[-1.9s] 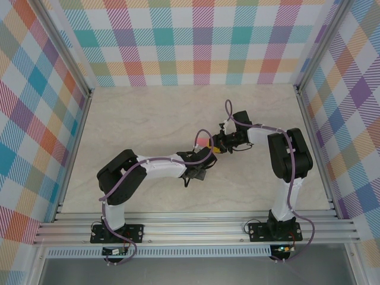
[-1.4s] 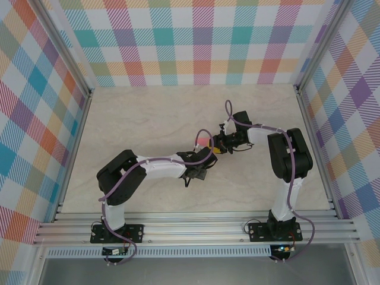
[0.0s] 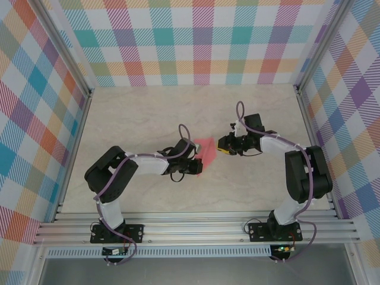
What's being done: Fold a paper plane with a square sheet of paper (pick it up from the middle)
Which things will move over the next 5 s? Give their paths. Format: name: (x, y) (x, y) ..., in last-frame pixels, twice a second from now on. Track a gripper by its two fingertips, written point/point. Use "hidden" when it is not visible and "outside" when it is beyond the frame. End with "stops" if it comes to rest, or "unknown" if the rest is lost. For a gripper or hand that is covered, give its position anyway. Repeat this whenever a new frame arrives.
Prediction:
robot's right gripper: (216, 147)/(218, 149) (205, 156)/(205, 157) (201, 155)/(202, 156) (201, 155)/(201, 155) (201, 155)/(202, 155) (201, 154)/(202, 155) (201, 154)/(202, 155) (201, 155)/(202, 156) (206, 153)/(208, 153) (201, 153)/(202, 154) (201, 154)/(201, 155)

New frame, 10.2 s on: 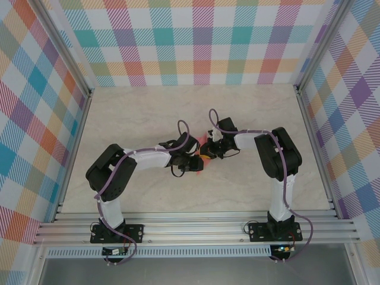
robot's left gripper: (198, 168)/(202, 168) (198, 169)/(198, 169) (198, 169)/(198, 169) (197, 169)/(197, 169) (196, 168)/(196, 168) (202, 163)/(203, 163) (201, 169)/(201, 168) (199, 170)/(199, 170) (195, 174)/(195, 174) (201, 163)/(201, 163) (199, 163)/(199, 163)

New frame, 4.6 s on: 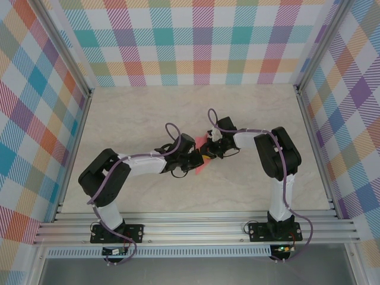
robot's left gripper: (202, 162)/(202, 162) (196, 163)/(196, 163) (196, 163)/(196, 163) (195, 163)/(195, 163) (196, 164)/(196, 164) (196, 164)/(196, 164) (196, 164)/(196, 164) (196, 164)/(196, 164) (196, 164)/(196, 164) (195, 164)/(196, 164) (190, 164)/(195, 162)
robot's right gripper: (200, 155)/(200, 156) (200, 155)/(200, 156) (204, 146)/(206, 148) (199, 151)/(199, 151) (200, 152)/(201, 152) (206, 139)/(206, 140) (211, 132)/(212, 132) (202, 142)/(202, 143) (200, 151)/(200, 151) stops

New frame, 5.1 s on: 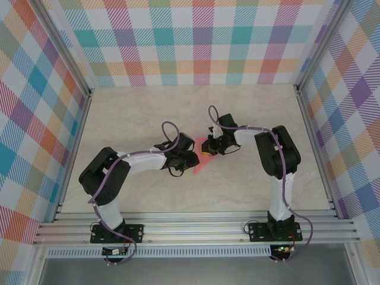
robot's left gripper: (190, 164)/(196, 162) (193, 163)/(198, 161) (194, 164)/(195, 164) (189, 161)/(190, 161) (202, 159)/(202, 159) (201, 160)/(201, 160) (198, 161)/(198, 161) (200, 157)/(200, 157) (200, 164)/(200, 164) (196, 166)/(196, 166) (199, 164)/(199, 164)

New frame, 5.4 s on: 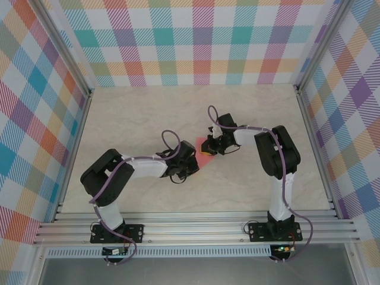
robot's left gripper: (196, 169)/(196, 169) (194, 170)/(194, 170) (189, 174)/(189, 174) (200, 158)/(200, 158) (196, 163)/(196, 163) (196, 163)/(196, 163) (195, 164)/(195, 164) (196, 163)/(196, 163) (196, 164)/(196, 164) (196, 164)/(196, 164) (198, 157)/(199, 157)
robot's right gripper: (202, 152)/(202, 152) (202, 152)/(202, 152) (202, 152)/(202, 152) (202, 152)/(202, 152) (201, 152)/(202, 152) (199, 153)/(199, 153) (200, 155)/(200, 155) (215, 138)/(215, 138) (207, 139)/(207, 139) (202, 151)/(202, 151) (202, 151)/(202, 151)

